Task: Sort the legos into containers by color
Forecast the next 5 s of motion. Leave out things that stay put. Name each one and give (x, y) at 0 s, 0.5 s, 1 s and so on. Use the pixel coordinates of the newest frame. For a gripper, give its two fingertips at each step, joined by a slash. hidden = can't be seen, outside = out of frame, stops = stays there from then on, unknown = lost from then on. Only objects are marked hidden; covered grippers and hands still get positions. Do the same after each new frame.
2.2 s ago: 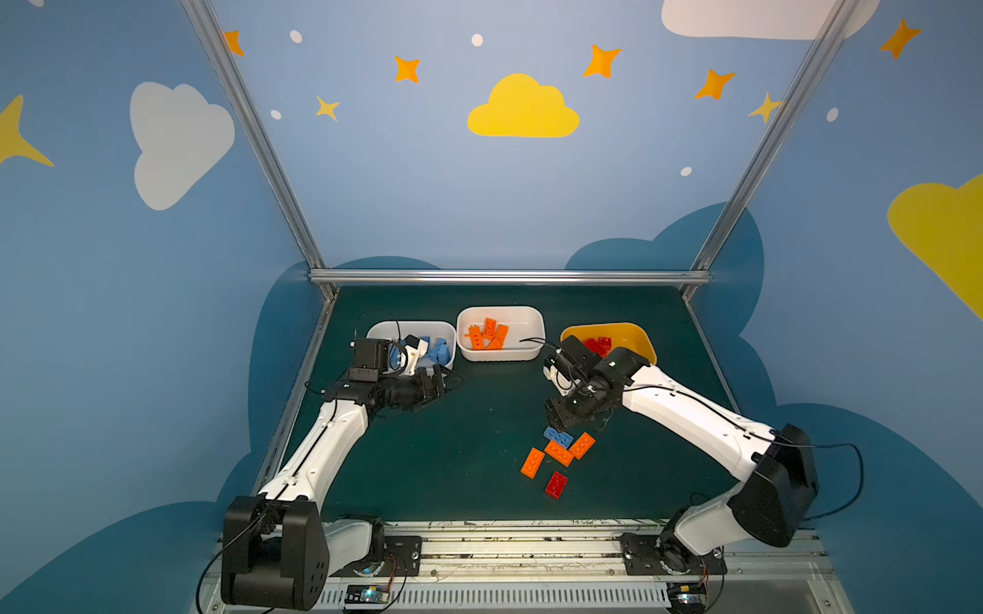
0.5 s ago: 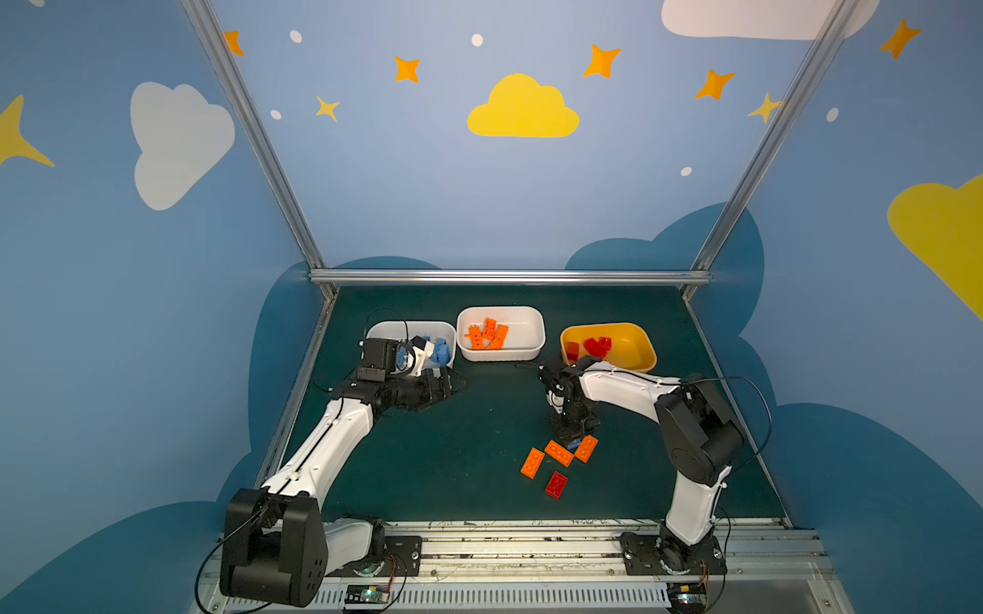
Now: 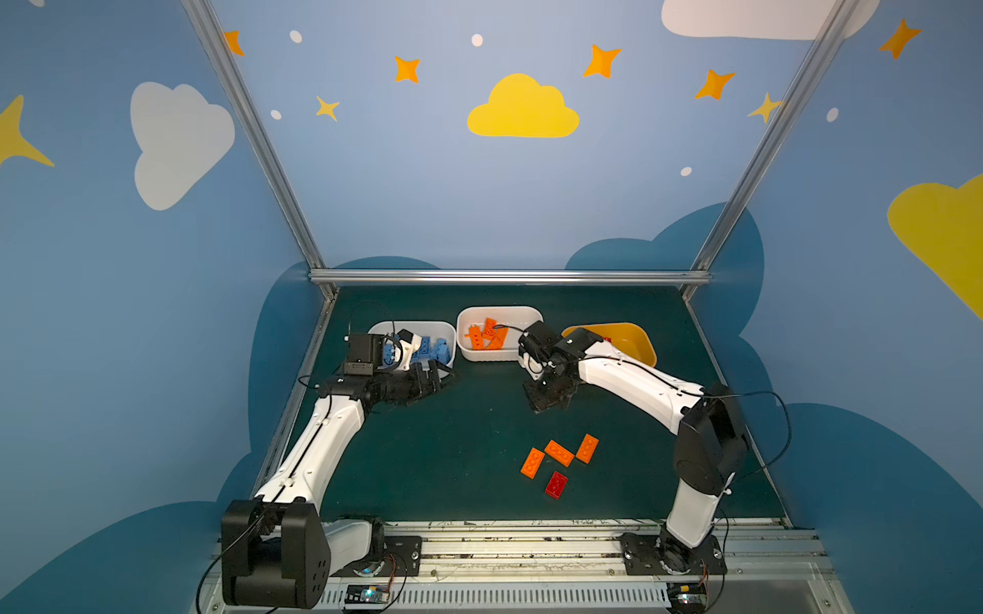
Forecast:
blue lego brick: hidden (462, 381) (436, 353) stops
orange lego brick: (533, 462) (533, 462) (533, 462) (533, 462) (533, 462) (533, 462) (532, 463) (531, 462) (529, 454) (518, 402) (514, 359)
robot's left gripper: (432, 386)/(456, 375) (402, 398)/(428, 384) (398, 400)/(424, 385) (397, 400)/(423, 385) (407, 399)/(430, 384) (423, 397)/(446, 384) stops
robot's right gripper: (531, 407)/(541, 403) (456, 382)/(465, 377) (430, 352)/(437, 348) (418, 343)/(433, 337) (478, 360)/(498, 352) (521, 432)/(551, 441) (511, 455)/(537, 469) (520, 462)/(540, 473) (525, 462)/(535, 467) (507, 367)/(517, 372) (506, 338)/(516, 341)

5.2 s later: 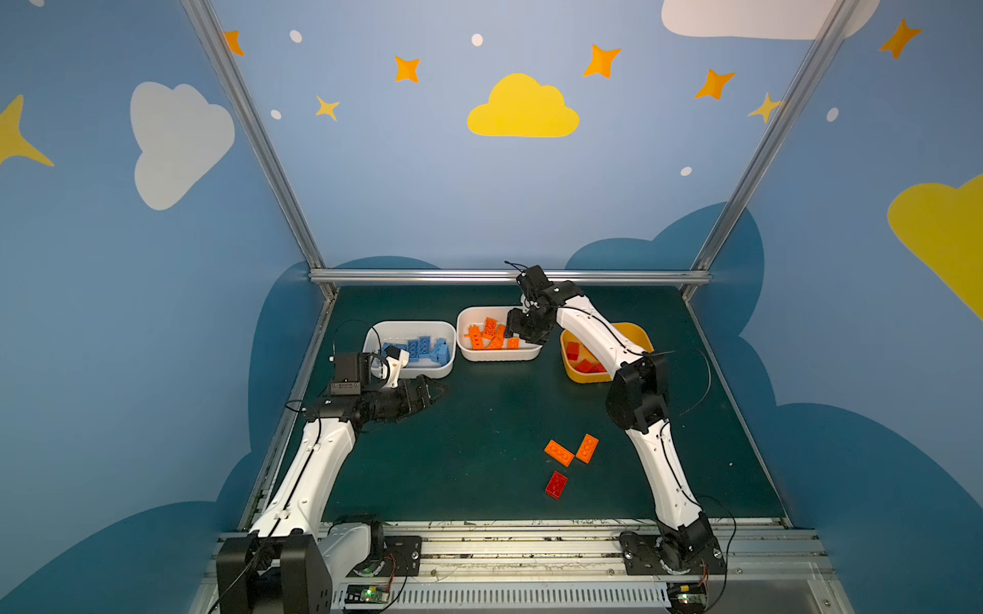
orange lego brick: (559, 453) (559, 453) (560, 453) (555, 436) (541, 391) (524, 347) (519, 341) stops
orange lego brick: (587, 448) (587, 448) (587, 448) (587, 448) (587, 448) (587, 448) (587, 448) (587, 448) (587, 448) (586, 448) (557, 390)
robot's right gripper: (504, 335)/(524, 340) (548, 397)/(573, 393) (555, 457)/(577, 446) (550, 460)/(565, 451) (539, 418)/(548, 414) (512, 340)/(521, 338) (512, 347)/(528, 343) (573, 405)/(599, 406) (575, 437)/(599, 447) (580, 446)/(590, 451) (553, 378)/(563, 381)

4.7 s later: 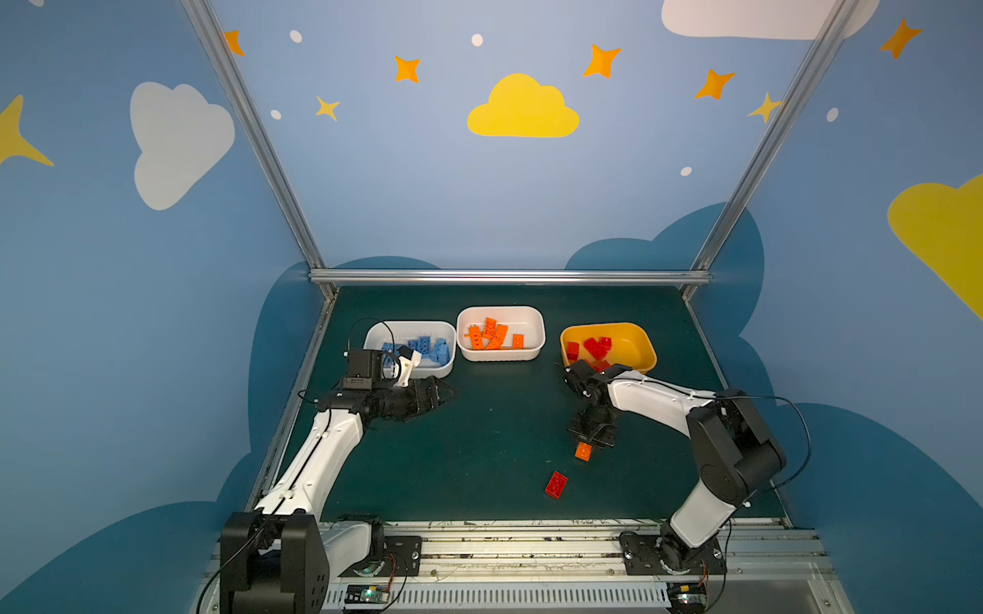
orange lego brick: (584, 447) (539, 353) (518, 333) stops
red lego brick: (556, 485) (556, 485) (556, 485) (556, 485) (556, 485) (556, 482) (556, 476) (570, 427) (611, 367) (619, 353) (619, 353)
robot's left gripper: (432, 403)/(456, 393) (432, 398)/(456, 388) (432, 398)/(456, 387) (435, 393)/(457, 383) (435, 401)/(458, 393) (445, 428)/(468, 421) (448, 428)/(470, 421) (449, 419)/(471, 412) (451, 397)/(474, 390) (419, 383)/(447, 373) (365, 387)/(401, 377)
robot's right gripper: (579, 445)/(590, 449) (533, 346)/(543, 349) (512, 333)/(526, 337) (536, 374)/(564, 381) (559, 461)/(589, 478) (540, 477)/(564, 492) (547, 484)/(557, 491) (567, 411)/(578, 417) (611, 354)/(620, 358) (606, 352)/(634, 362) (624, 386)/(657, 391)

